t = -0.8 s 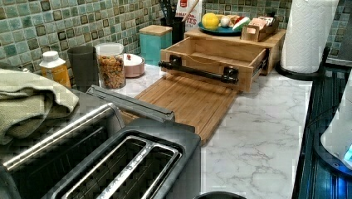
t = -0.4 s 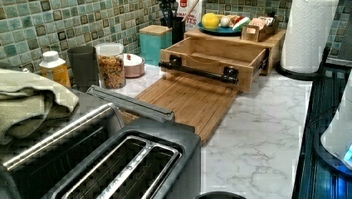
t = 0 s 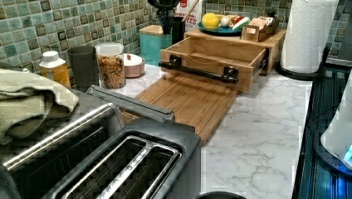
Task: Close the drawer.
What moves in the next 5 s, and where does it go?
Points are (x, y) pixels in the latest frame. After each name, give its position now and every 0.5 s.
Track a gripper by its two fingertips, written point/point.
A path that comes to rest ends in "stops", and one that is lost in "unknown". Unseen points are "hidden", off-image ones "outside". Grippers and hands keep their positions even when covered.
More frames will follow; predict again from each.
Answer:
wooden drawer with black handle: (213, 62) (213, 62) (213, 62) (214, 61) (215, 60) (219, 57) (226, 51) (233, 46) stops
black robot gripper: (166, 35)/(168, 34) (168, 53)/(170, 51) (171, 71)/(174, 70) (183, 85)/(185, 84) (190, 83)/(193, 81) (196, 79)/(199, 77) (205, 71)/(207, 69) (212, 64)/(215, 62) stops

